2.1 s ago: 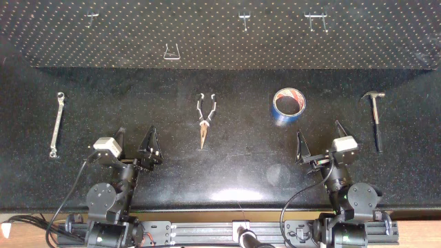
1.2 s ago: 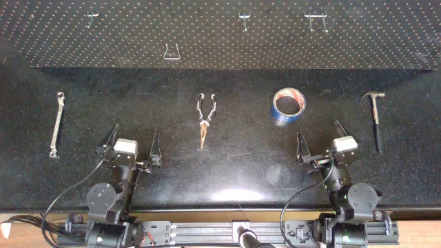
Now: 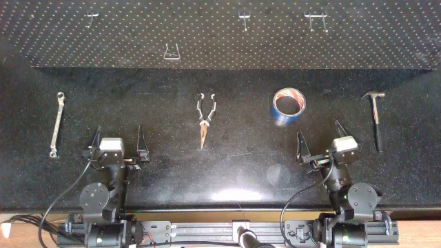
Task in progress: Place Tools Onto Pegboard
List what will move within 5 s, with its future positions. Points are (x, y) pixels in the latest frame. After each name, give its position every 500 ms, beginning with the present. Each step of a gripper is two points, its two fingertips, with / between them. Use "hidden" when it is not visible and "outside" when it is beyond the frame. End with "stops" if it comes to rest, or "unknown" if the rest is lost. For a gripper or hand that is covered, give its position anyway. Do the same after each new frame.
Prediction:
silver wrench: (57, 125) (57, 125) (57, 125) (57, 125) (57, 125) (57, 125) (57, 125) (58, 124) (69, 106) (82, 83) (88, 70)
left gripper: (100, 126)/(141, 125) (99, 149)/(144, 146) (66, 153)/(100, 140) (41, 136)/(70, 132) (43, 130)/(66, 129) (52, 126)/(72, 127) (55, 127)/(61, 127) (55, 126)/(61, 127) (66, 108)/(72, 108) (79, 86)/(86, 86) (85, 73)/(92, 72)

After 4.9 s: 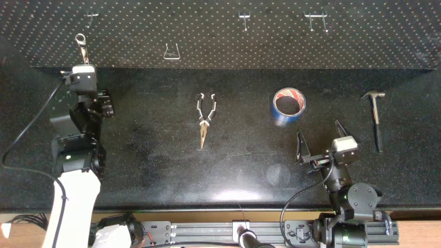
silver wrench: (87, 72) (92, 64) (94, 60) (97, 48) (104, 39) stops
left gripper: (84, 74)/(91, 74) (90, 68)/(96, 67) (92, 63)/(99, 63) (93, 64)/(105, 63) (98, 111)/(130, 108) (135, 135)/(166, 131) (185, 109)/(216, 107) (194, 114)/(224, 109) (195, 110)/(220, 109) (196, 109)/(218, 110) (198, 109)/(215, 109)

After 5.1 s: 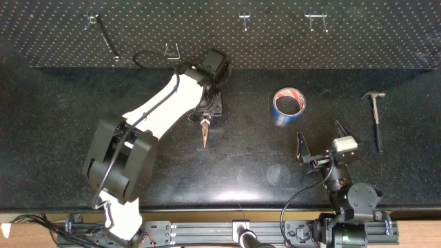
needle-nose pliers: (206, 118) hidden hidden (160, 40) (167, 45) (172, 50) stops
blue tape roll: (288, 107) (288, 107) (288, 107) (288, 107) (288, 107) (288, 107) (288, 107) (288, 107) (287, 109) (278, 97) (257, 61)
left gripper: (198, 109)/(214, 109) (132, 43)/(148, 38) (152, 29)/(167, 25) (146, 34)/(170, 24) (119, 81)/(152, 75) (100, 119)/(140, 118) (113, 123)/(151, 126) stops
right gripper: (298, 129)/(336, 121) (298, 129)/(336, 121) (298, 129)/(336, 121) (298, 129)/(336, 121) (298, 129)/(336, 121) (298, 129)/(336, 121) (298, 129)/(336, 121) (282, 115)/(319, 109) (264, 104)/(299, 100) (261, 100)/(292, 94) (241, 66)/(271, 59)

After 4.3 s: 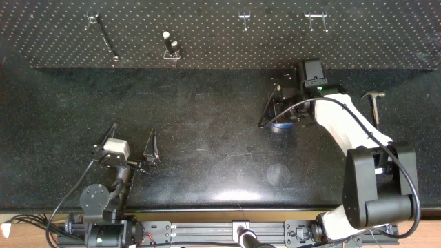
blue tape roll: (286, 112) (265, 76) (245, 40) (238, 26) (241, 28) (243, 29) stops
claw hammer: (376, 119) (376, 119) (376, 119) (376, 119) (376, 119) (376, 119) (376, 119) (376, 119) (373, 96) (340, 56) (316, 37)
right gripper: (269, 114)/(300, 109) (249, 80)/(280, 73) (229, 45)/(259, 37) (252, 54)/(282, 48) (304, 91)/(334, 89) (356, 128)/(385, 131) (366, 136)/(388, 137) (371, 128)/(382, 128) (368, 104)/(375, 105) (332, 65)/(339, 67) (303, 68)/(321, 67)

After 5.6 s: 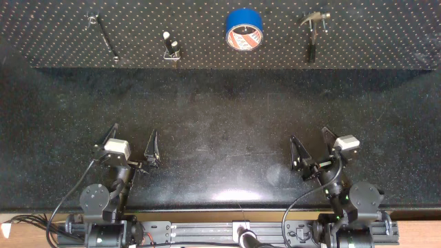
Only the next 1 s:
right gripper: (291, 136)/(325, 127) (315, 125)/(356, 123) (305, 127)/(346, 121)

